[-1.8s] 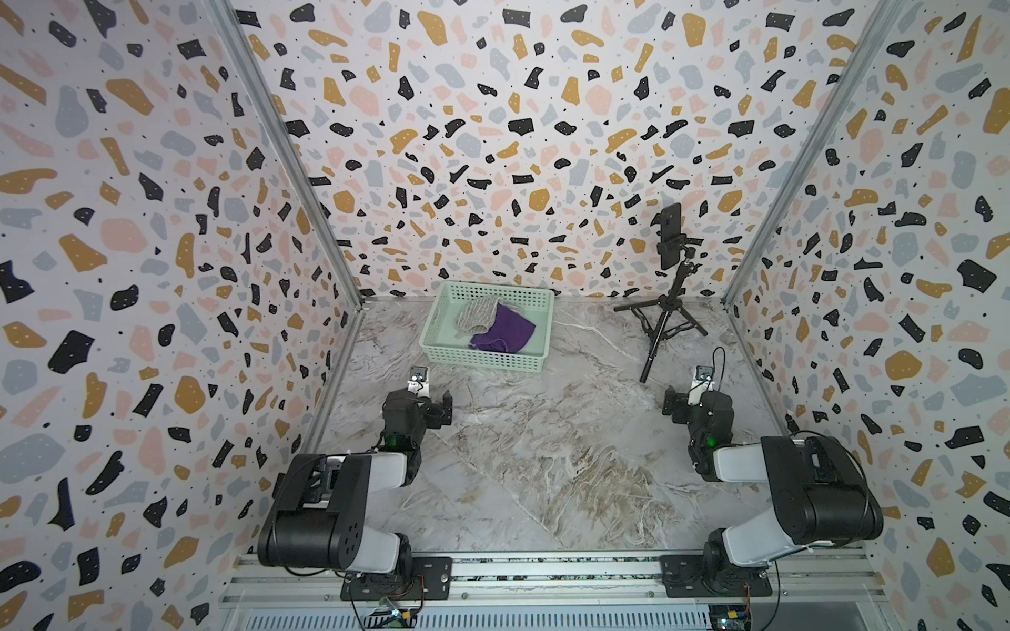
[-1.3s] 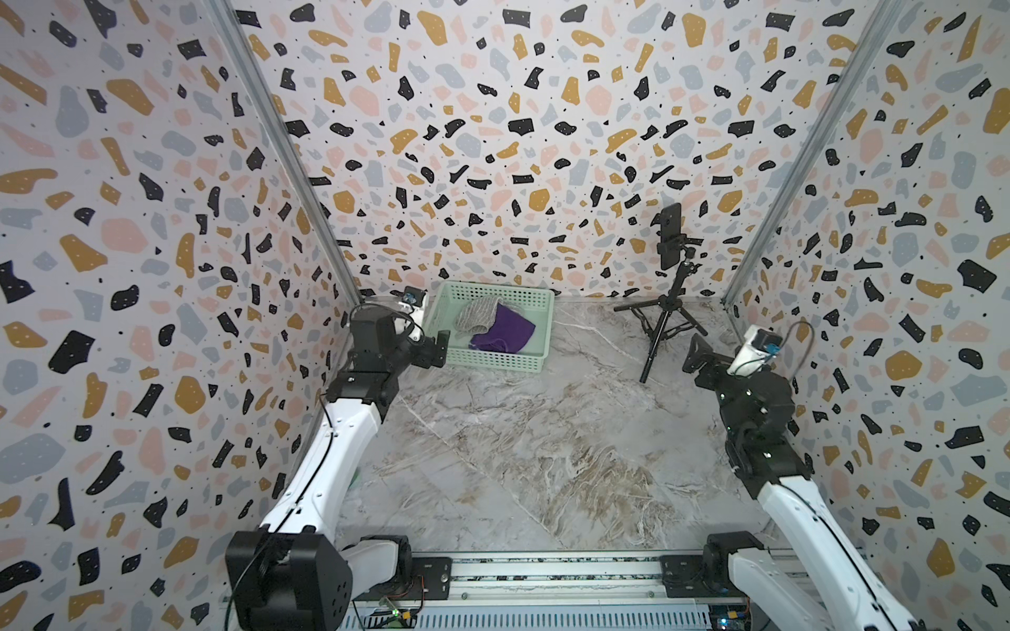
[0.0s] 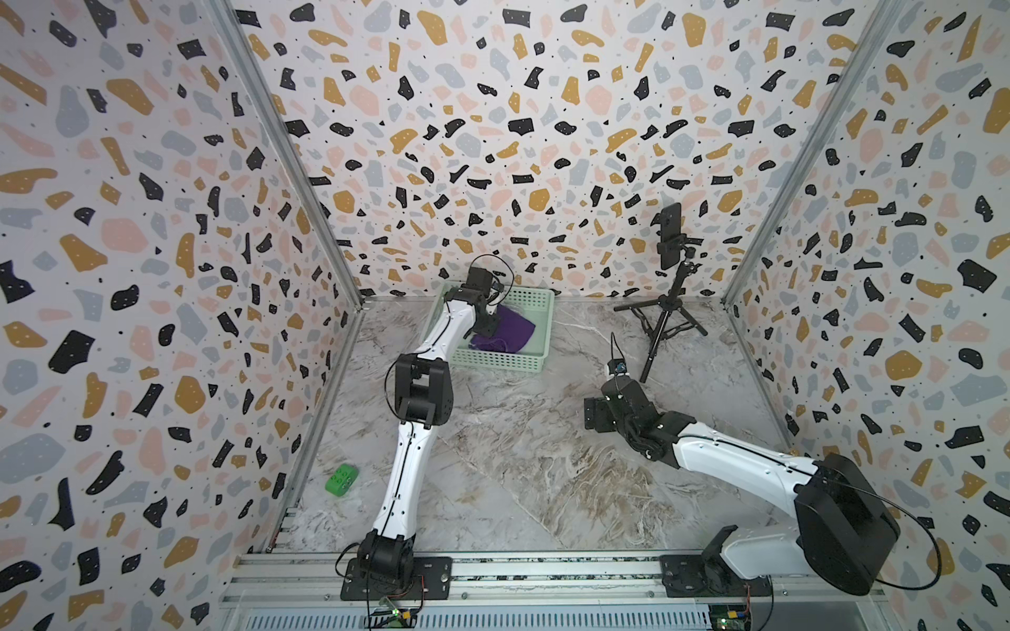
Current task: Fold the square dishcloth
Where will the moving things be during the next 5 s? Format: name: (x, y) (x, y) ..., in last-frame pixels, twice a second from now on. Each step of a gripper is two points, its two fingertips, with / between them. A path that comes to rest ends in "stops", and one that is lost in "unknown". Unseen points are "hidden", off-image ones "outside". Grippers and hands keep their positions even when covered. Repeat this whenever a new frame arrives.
grey striped dishcloth: hidden hidden (494, 323) (500, 328) (505, 332) (508, 333) (511, 318) (511, 329) (509, 404) (505, 408) (502, 412)
purple cloth: (503, 330) (494, 331) (480, 333) (481, 337) (481, 339) (480, 344) stops
robot's left gripper: (480, 323)/(494, 330) (483, 321)/(484, 321) (478, 306)/(478, 306) (485, 325)/(485, 325) (496, 330)/(496, 331) (504, 338)/(505, 338) (501, 313)/(501, 314) (487, 321)/(488, 321) (498, 384)/(499, 384) stops
robot's right gripper: (585, 404)/(621, 401) (577, 409)/(611, 403) (575, 408)/(610, 401) (576, 407)/(611, 401) (577, 407)/(611, 400) (578, 407)/(612, 401) (578, 407)/(613, 400) (562, 414)/(595, 399) (504, 448)/(528, 424) (486, 435)/(506, 418) (500, 425)/(502, 423)

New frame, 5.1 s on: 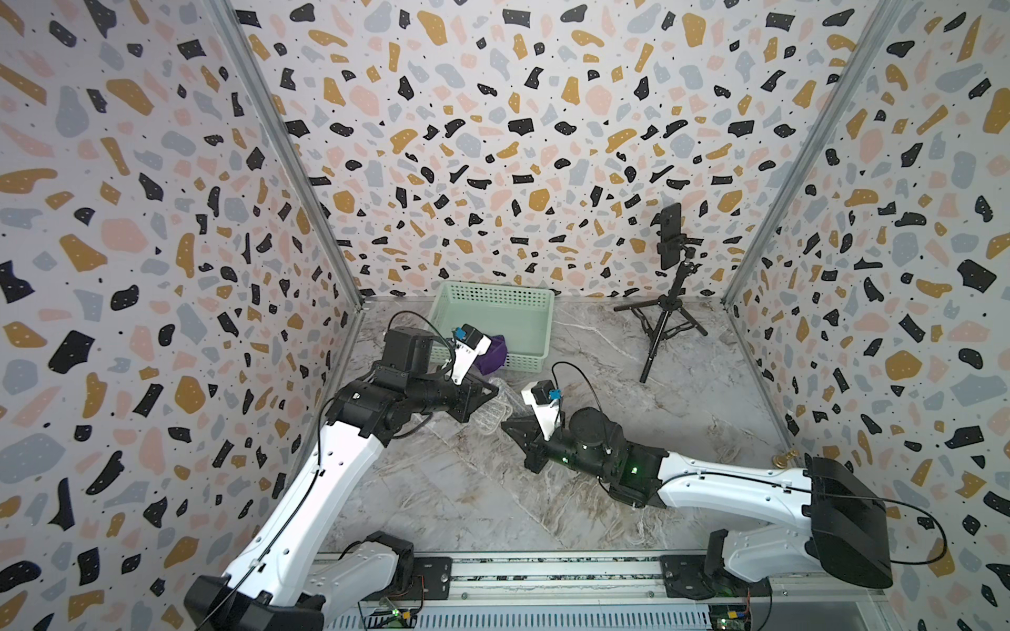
grey striped dishcloth: (502, 413) (505, 426) (509, 435) (526, 428) (536, 428) (535, 438) (533, 444) (533, 451) (522, 504) (500, 455) (497, 439)
robot's left gripper: (496, 390)/(496, 391) (480, 399)/(496, 419) (479, 435)/(490, 453) (496, 426)/(509, 442) (506, 407)/(517, 420) (516, 413)/(527, 437) (519, 433)/(521, 441) (487, 444)/(487, 445) (476, 483)/(476, 484) (475, 410)/(479, 420) (453, 385)/(465, 403)
robot's right gripper: (503, 424)/(503, 423) (506, 417)/(507, 416) (512, 412)/(512, 411) (526, 397)/(527, 397) (531, 393)/(531, 393) (522, 392)/(522, 391) (520, 407)/(520, 407) (562, 417)/(562, 417) (578, 453)/(578, 452) (563, 419)/(586, 415) (540, 456)/(560, 443)

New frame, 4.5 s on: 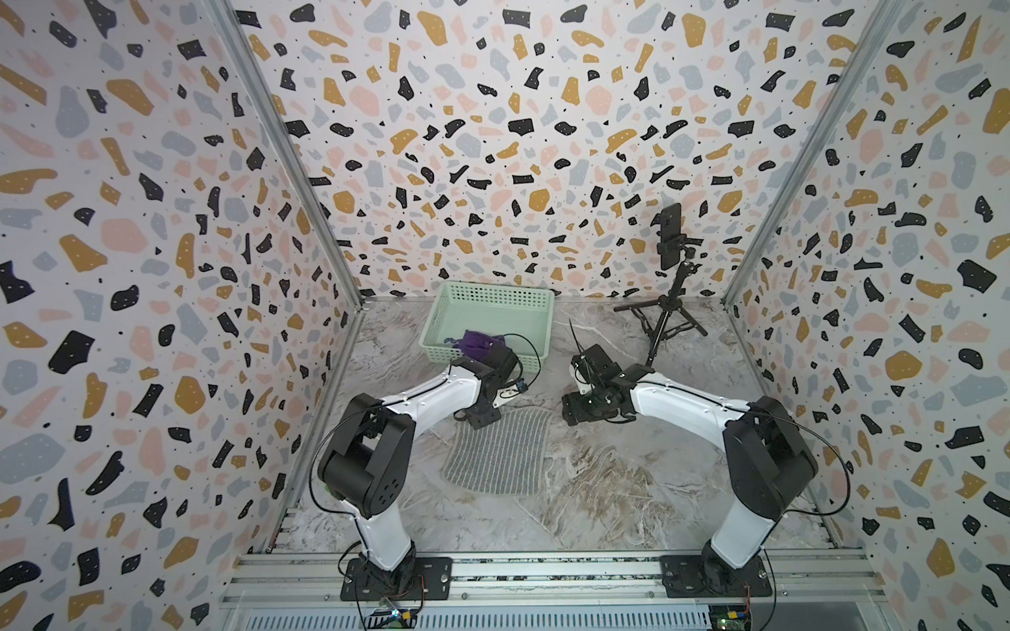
grey striped dishcloth: (499, 451) (497, 439) (497, 439) (497, 437) (499, 437) (506, 452) (517, 476) (522, 478) (526, 475) (533, 472) (529, 488)
robot's left gripper: (473, 405)/(479, 416) (452, 387)/(464, 405) (452, 478)/(447, 505) (460, 470)/(454, 495) (454, 469)/(454, 470) (456, 470)/(456, 471) (451, 493)/(451, 494) (477, 518)/(464, 545) (491, 504)/(480, 527) (486, 510)/(485, 513) (473, 501)/(473, 502)
robot's right gripper: (562, 416)/(587, 412) (537, 461)/(556, 448) (520, 514)/(537, 479) (526, 512)/(533, 481) (523, 484)/(523, 484) (541, 483)/(541, 483) (559, 504)/(560, 504) (564, 492)/(565, 491) (566, 488)/(567, 488) (570, 488)/(570, 488) (579, 501)/(579, 500)

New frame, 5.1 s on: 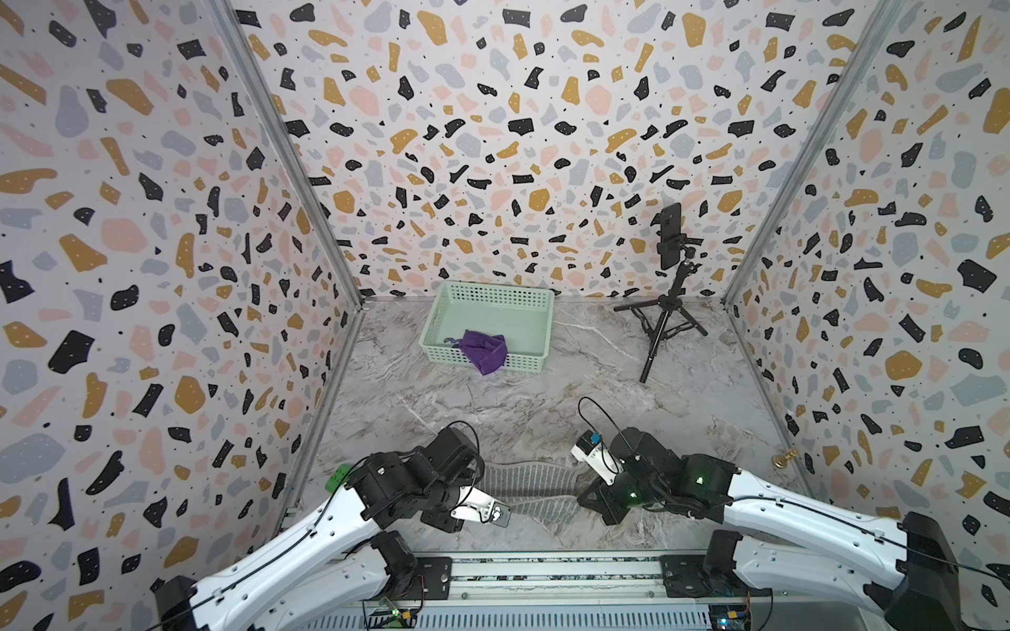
grey striped dishcloth: (529, 491) (522, 492) (524, 485) (527, 476) (526, 475) (526, 475) (528, 482) (533, 489) (532, 475) stops
robot's left gripper: (473, 501)/(473, 501) (478, 469)/(478, 470) (481, 453)/(480, 459) (476, 415)/(478, 449) (496, 440)/(498, 456) (491, 418)/(496, 447) (484, 433)/(488, 464) (473, 451)/(474, 481) (508, 397)/(508, 428) (497, 416)/(494, 455) (524, 499)/(512, 529)
robot's right gripper: (579, 502)/(580, 501) (568, 479)/(568, 479) (569, 472)/(569, 472) (566, 451)/(577, 447) (554, 471)/(554, 471) (555, 472)/(555, 472) (536, 450)/(537, 450) (530, 454)/(531, 454) (561, 474)/(561, 474) (536, 444)/(536, 444) (544, 441)/(544, 441)

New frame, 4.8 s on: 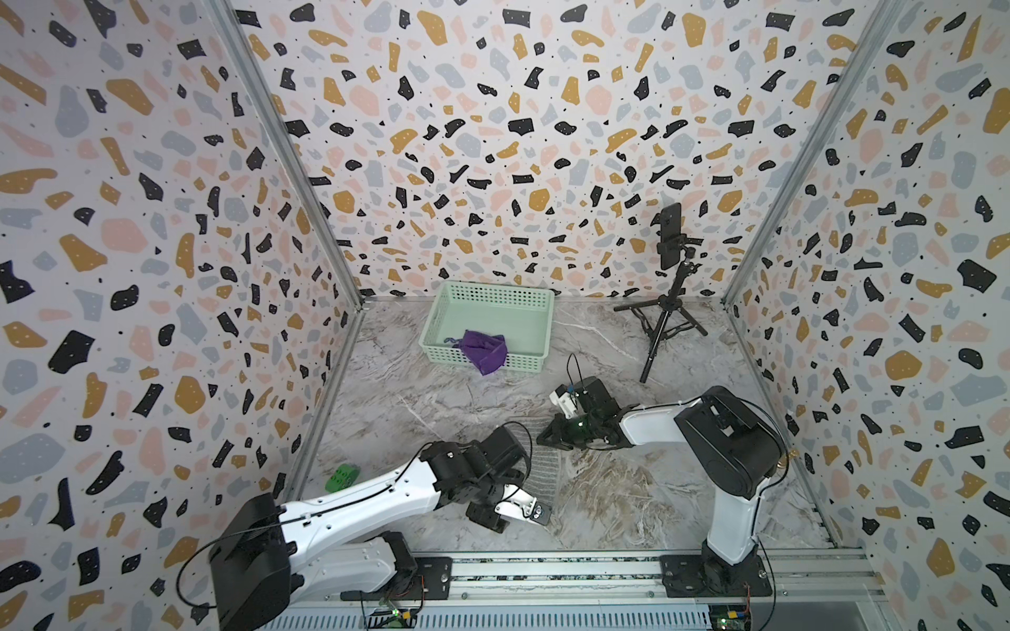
robot's left gripper: (518, 490)/(507, 521) (524, 500)/(514, 524) (519, 502)/(516, 509) (514, 506)/(514, 507) (513, 504)/(509, 511) (522, 507)/(514, 525) (527, 510)/(526, 511) (515, 511)/(515, 511) (517, 498)/(517, 498) (523, 488)/(523, 488) (532, 467)/(532, 467)
robot's right gripper: (539, 441)/(539, 441) (549, 443)/(549, 443) (530, 428)/(530, 428) (518, 434)/(518, 434) (536, 427)/(536, 427) (542, 461)/(542, 461) (542, 460)/(543, 460) (538, 460)/(538, 460) (533, 500)/(533, 500) (546, 468)/(546, 468) (551, 451)/(552, 451)

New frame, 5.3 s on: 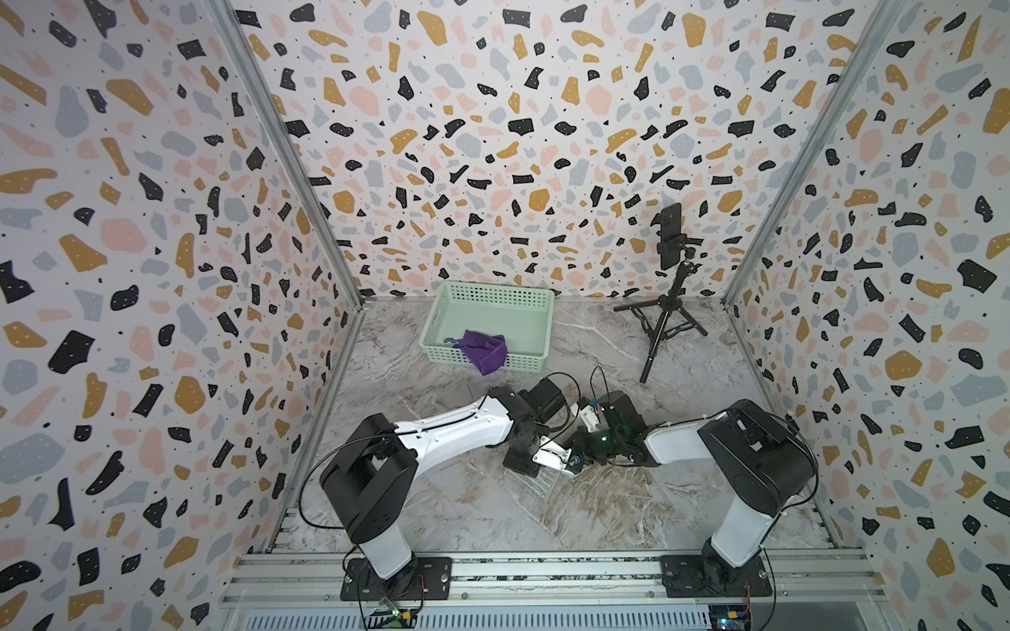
grey striped dishcloth: (544, 464) (546, 457) (544, 459) (543, 455) (543, 453) (544, 450) (544, 448) (546, 442) (554, 434) hidden hidden
robot's left gripper: (537, 463)/(537, 464) (549, 424)/(541, 453) (540, 421)/(538, 438) (543, 417)/(543, 431) (532, 401)/(538, 425) (521, 427)/(526, 445) (518, 424)/(525, 445) (483, 383)/(501, 410) (444, 377)/(473, 401) (470, 364)/(490, 383) (499, 334)/(518, 349)
robot's right gripper: (556, 454)/(557, 454) (566, 448)/(566, 448) (597, 423)/(597, 423) (569, 453)/(569, 454) (561, 454)/(561, 454) (562, 453)/(562, 453) (548, 467)/(548, 467) (540, 448)/(541, 448) (544, 446)/(544, 446) (589, 413)/(589, 413) (586, 413)/(589, 413)

